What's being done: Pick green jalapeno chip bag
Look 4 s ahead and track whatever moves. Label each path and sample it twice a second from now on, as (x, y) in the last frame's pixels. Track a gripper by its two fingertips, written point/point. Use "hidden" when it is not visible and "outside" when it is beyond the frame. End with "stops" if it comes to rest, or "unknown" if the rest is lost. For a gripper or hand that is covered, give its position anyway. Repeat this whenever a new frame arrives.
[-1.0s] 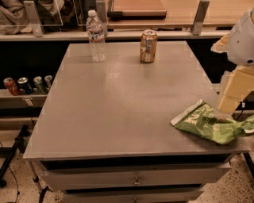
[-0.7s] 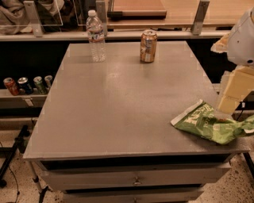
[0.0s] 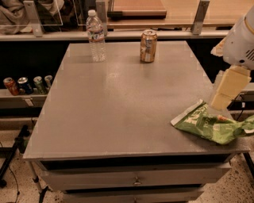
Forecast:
green jalapeno chip bag: (214, 124) (214, 124) (214, 124) (215, 124) (216, 122) (216, 121) (218, 115) (220, 106) (222, 93)
robot gripper with yellow fingers: (214, 114)/(212, 98) (204, 115)/(204, 100) (199, 122)/(201, 107) (198, 128)/(200, 113) (201, 129)/(202, 117) (203, 130)/(204, 122) (208, 122)/(209, 116) (213, 110)/(213, 105) (217, 96)/(217, 92)

